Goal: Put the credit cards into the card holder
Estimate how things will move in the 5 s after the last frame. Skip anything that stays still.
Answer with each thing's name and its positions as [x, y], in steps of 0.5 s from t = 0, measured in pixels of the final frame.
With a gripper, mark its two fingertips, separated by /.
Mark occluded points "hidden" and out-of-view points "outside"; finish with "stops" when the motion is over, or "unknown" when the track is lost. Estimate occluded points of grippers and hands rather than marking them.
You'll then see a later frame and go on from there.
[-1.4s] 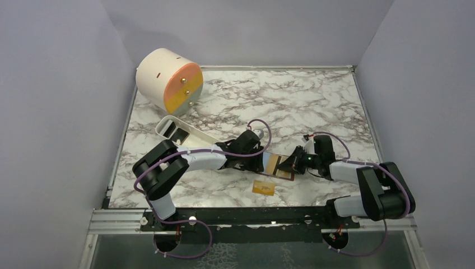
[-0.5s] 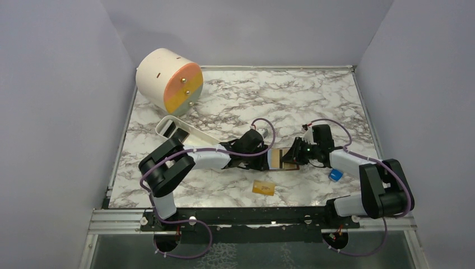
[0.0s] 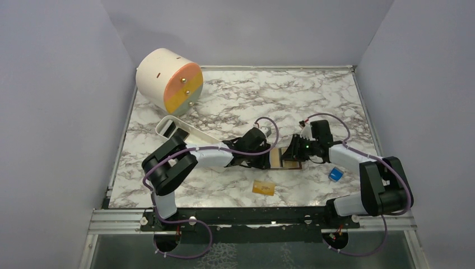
robot's left gripper: [264, 165]/[269, 166] [263, 161]/[264, 162] [263, 162]/[263, 162] [262, 153]/[267, 154] [266, 151]/[274, 151] [266, 150]/[275, 150] [267, 151]/[275, 151] [265, 152]/[273, 152] [268, 152]/[275, 152] [275, 156]/[281, 156] [279, 156]/[284, 157]

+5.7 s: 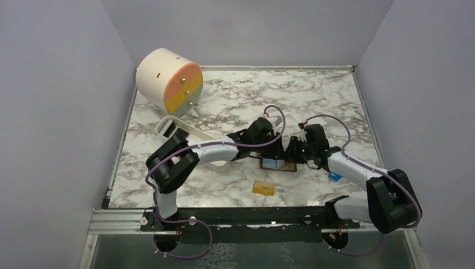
robot's left gripper: [282, 157]/[286, 157] [280, 160]/[282, 160] [274, 157]/[276, 157] [267, 153]/[272, 154] [226, 120]/[234, 122] [177, 112]/[187, 115] [167, 122]/[175, 126] [166, 124]/[173, 128] [163, 123]/[168, 126] [163, 122]/[166, 124] [166, 119]/[166, 119]
robot's right gripper: [282, 157]/[286, 158] [286, 155]/[293, 156] [288, 149]/[296, 150] [281, 152]/[287, 154] [272, 157]/[278, 158] stops

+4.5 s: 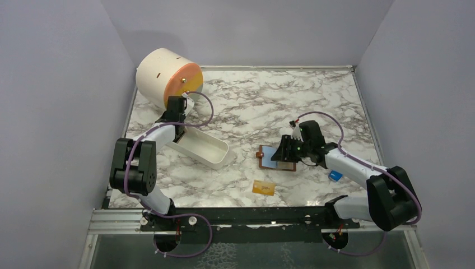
black credit card: [177, 134] [175, 132] [178, 131] [223, 136] [233, 173] [237, 192] [238, 194] [243, 195] stops
robot's left gripper: [164, 122]/[166, 123] [167, 118]/[167, 118] [178, 106]/[178, 106] [223, 125]/[223, 125] [236, 168]/[236, 168] [238, 186]/[238, 186] [239, 188]/[239, 188] [244, 188]/[244, 188] stops
robot's right gripper: [272, 158]/[278, 159] [274, 159]/[280, 160] [280, 166]/[286, 167] [274, 187]/[281, 188] [269, 192]/[276, 193] [263, 185]/[269, 186] [262, 183]/[269, 184] [260, 181]/[266, 182] [265, 183]/[272, 184] [268, 192]/[275, 195] [260, 194]/[266, 197]

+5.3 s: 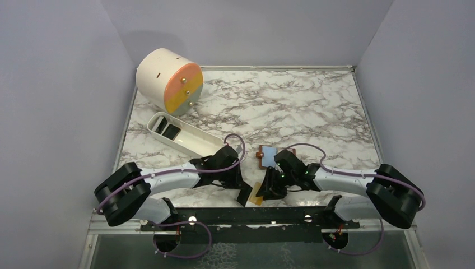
yellow credit card: [258, 194] [256, 192] [255, 191] [255, 189] [255, 187] stops
robot's left gripper: [246, 188]/[246, 188] [248, 186]/[248, 186] [243, 186]/[243, 186] [244, 186]/[244, 186] [240, 191]/[240, 191] [239, 190]/[239, 190] [240, 190]/[240, 190] [240, 189]/[240, 189] [241, 188]/[241, 188] [240, 186]/[240, 186] [235, 187]/[235, 187]
robot's right gripper: [258, 195]/[264, 198] [255, 195]/[262, 197] [256, 190]/[263, 192] [254, 184]/[261, 186] [252, 176]/[258, 178] [256, 178]/[262, 179] stops

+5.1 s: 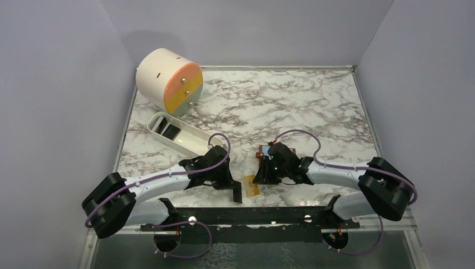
black credit card: [237, 192] [237, 191] [237, 189] [236, 189] [235, 189] [235, 188] [235, 187] [237, 185] [239, 182] [239, 183] [238, 186]

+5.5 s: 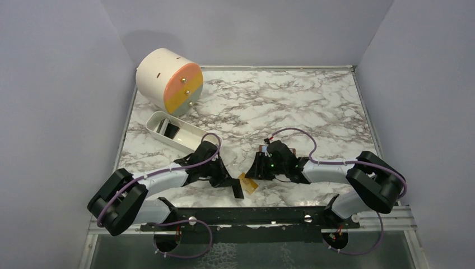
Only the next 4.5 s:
yellow credit card: [247, 184] [247, 184] [246, 184] [243, 185] [241, 185] [240, 185] [237, 185] stops
black credit card: [237, 189] [234, 194] [233, 199] [234, 202] [235, 201] [235, 201] [237, 199] [236, 195] stops
robot's left gripper: [236, 184]/[236, 184] [236, 179]/[236, 179] [229, 198]/[229, 198] [232, 196]/[232, 196] [234, 193]/[234, 193] [233, 194]/[233, 194] [233, 195]/[233, 195] [234, 192]/[234, 192] [232, 189]/[232, 189] [232, 186]/[233, 185]
robot's right gripper: [248, 178]/[255, 179] [248, 178]/[255, 179] [249, 179]/[255, 179] [245, 186]/[251, 187] [243, 185]/[249, 185] [243, 185]/[249, 185] [242, 185]/[247, 185] stops

